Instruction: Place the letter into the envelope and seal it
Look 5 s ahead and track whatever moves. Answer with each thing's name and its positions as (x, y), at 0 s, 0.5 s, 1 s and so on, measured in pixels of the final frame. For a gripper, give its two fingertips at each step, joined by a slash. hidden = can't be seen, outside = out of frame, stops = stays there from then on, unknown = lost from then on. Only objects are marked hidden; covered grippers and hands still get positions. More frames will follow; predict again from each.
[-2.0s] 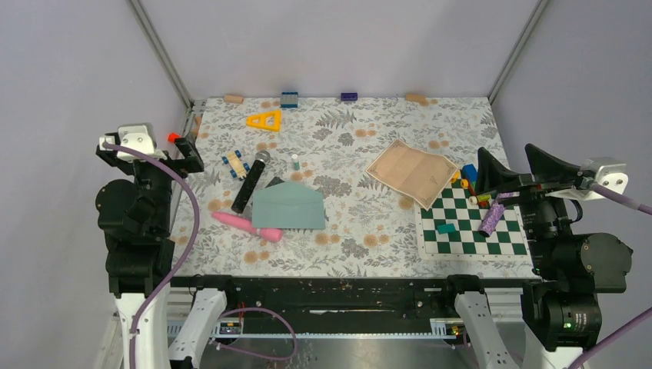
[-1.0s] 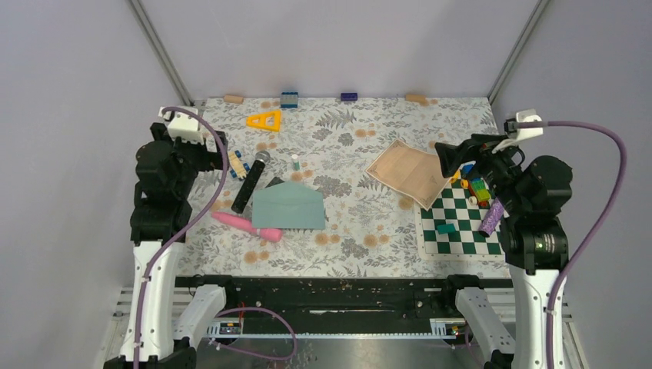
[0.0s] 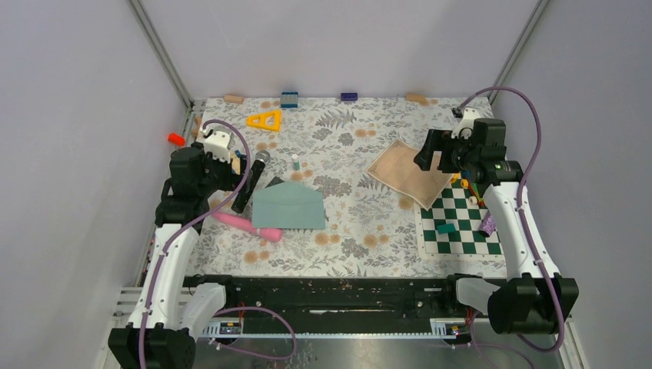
tan paper letter: (413, 173) (413, 173) (413, 173) (413, 173) (413, 173) (413, 173) (413, 173) (413, 173) (407, 174) (396, 178) (396, 181)
robot's left gripper: (220, 163)/(251, 172) (221, 163)/(251, 172) (220, 163)/(251, 172) (219, 163)/(250, 171) (219, 163)/(250, 171) (220, 165)/(251, 173) (220, 165)/(251, 174) (220, 165)/(251, 174) (221, 166)/(251, 174) (221, 166)/(251, 174) (237, 152)/(266, 164)
robot's right gripper: (416, 159)/(442, 159) (425, 158)/(454, 161) (435, 159)/(465, 165) (439, 163)/(468, 170) (436, 151)/(464, 155) (427, 144)/(453, 147) (424, 157)/(448, 160) (425, 154)/(449, 157) (419, 160)/(439, 163) (415, 162)/(426, 165) (414, 174)/(426, 178)

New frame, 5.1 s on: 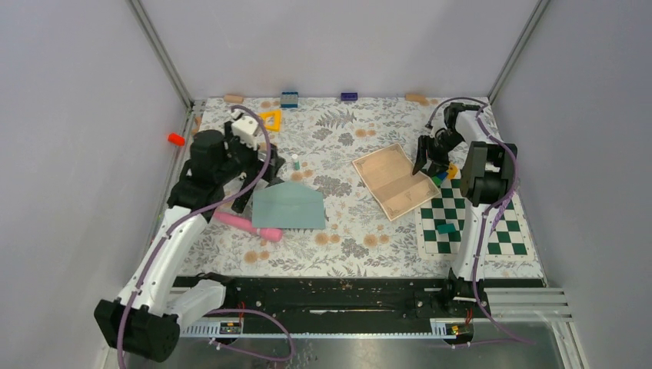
tan paper letter: (396, 181) (393, 182) (392, 182) (391, 183) (387, 184) (381, 185) (376, 186) (374, 187) (380, 177) (398, 149) (403, 133)
robot's left gripper: (257, 145)/(284, 159) (318, 161)/(344, 175) (338, 175)/(363, 187) (345, 194)/(360, 200) (348, 198)/(362, 204) (348, 198)/(363, 203) (349, 198)/(363, 203) (348, 198)/(363, 203) (341, 192)/(365, 200) (324, 126)/(348, 137) (329, 140)/(346, 159)
robot's right gripper: (414, 174)/(426, 179) (410, 174)/(422, 180) (408, 177)/(419, 183) (405, 175)/(415, 182) (401, 176)/(411, 184) (394, 184)/(403, 190) (388, 193)/(397, 198) (391, 196)/(395, 198) (394, 198)/(394, 198) (409, 162)/(409, 162) (415, 172)/(415, 172)

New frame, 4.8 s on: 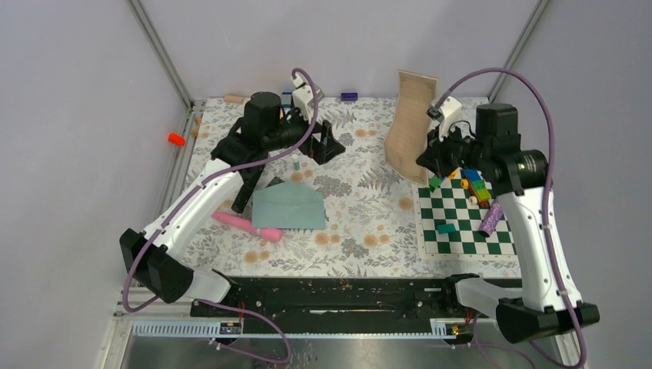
tan paper letter: (411, 127) (387, 146) (375, 159) (370, 169) (366, 178) (363, 192) (363, 202) stops
robot's left gripper: (324, 129)/(345, 148) (336, 148)/(347, 170) (335, 149)/(339, 173) (311, 144)/(315, 173) (311, 131)/(316, 165) (338, 144)/(340, 178) (350, 156)/(351, 187) (348, 181)/(348, 183) (347, 181)/(347, 182) (340, 187)/(340, 187) (345, 192)/(345, 193)
robot's right gripper: (417, 161)/(417, 161) (405, 186)/(405, 186) (399, 184)/(399, 184) (403, 165)/(403, 165) (397, 176)/(397, 176) (389, 195)/(389, 195) (390, 205)/(390, 205) (390, 205)/(390, 205) (392, 217)/(403, 187) (392, 214)/(403, 185) (386, 218)/(391, 193)

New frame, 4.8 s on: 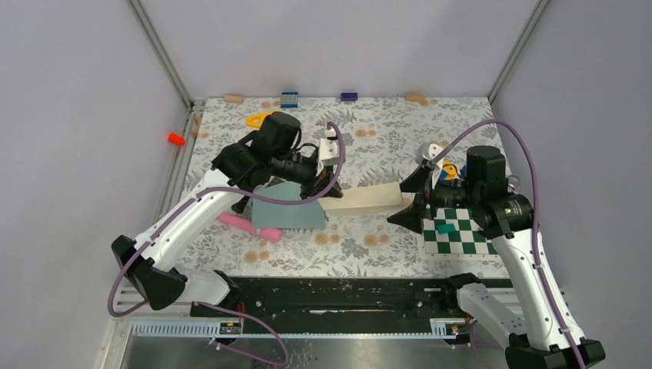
tan paper letter: (362, 200) (366, 199) (371, 199) stops
robot's left gripper: (343, 194)/(343, 195) (348, 191)/(348, 191) (348, 181)/(349, 198) (373, 178)/(374, 195) (370, 194)/(370, 196) (351, 195)/(351, 196) (341, 194)/(341, 194) (331, 191)/(331, 193) (325, 162)/(328, 195) (349, 163)/(351, 188) (345, 183)/(345, 188)
robot's right gripper: (387, 218)/(394, 190) (385, 211)/(388, 198) (387, 203)/(387, 203) (388, 201)/(388, 201) (389, 202)/(389, 202) (392, 200)/(392, 200) (393, 200)/(393, 200) (395, 199)/(395, 199) (394, 202)/(394, 202) (393, 207)/(393, 207) (393, 207)/(393, 207)

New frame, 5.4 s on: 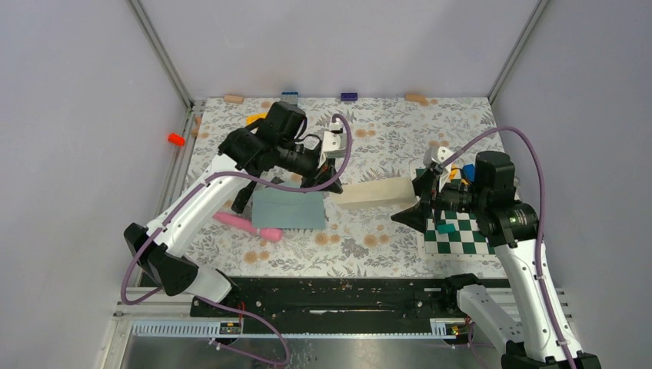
tan paper letter: (374, 193) (367, 204) (360, 216) (357, 224) stops
robot's left gripper: (343, 190)/(343, 191) (335, 206)/(335, 207) (331, 215)/(331, 216) stops
robot's right gripper: (392, 215)/(399, 191) (383, 204)/(392, 173) (360, 217)/(362, 197) (353, 215)/(353, 210) (360, 217)/(360, 216) (369, 219)/(369, 219) (378, 223)/(378, 223) (388, 224)/(388, 223) (388, 231)/(391, 207) (372, 226)/(375, 201) (365, 223)/(365, 213)

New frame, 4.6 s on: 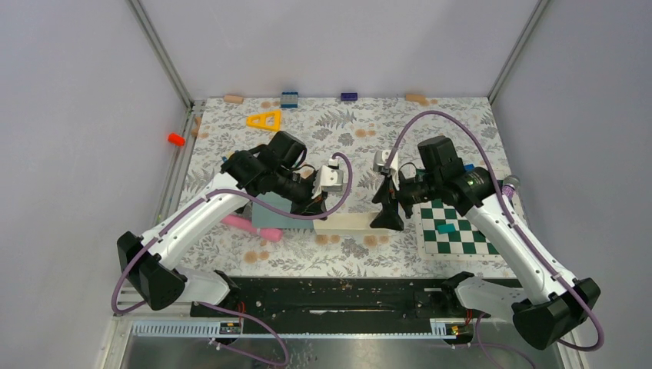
tan paper letter: (351, 223) (352, 225) (352, 224) (358, 204) (360, 205) (360, 200) (362, 196) (361, 192) (359, 187) stops
robot's left gripper: (327, 218)/(327, 218) (327, 218)/(327, 219) (321, 194)/(321, 218) (312, 176)/(315, 208) (328, 186)/(325, 217) (330, 209)/(328, 216) (328, 202)/(327, 206) (328, 201)/(328, 202) stops
robot's right gripper: (370, 225)/(372, 202) (365, 221)/(365, 215) (365, 217)/(365, 217) (375, 198)/(375, 198) (379, 200)/(379, 200) (382, 190)/(382, 190) (385, 186)/(385, 186) (383, 190)/(384, 177) (386, 195)/(397, 167) (378, 213)/(387, 180) (373, 211)/(383, 179)

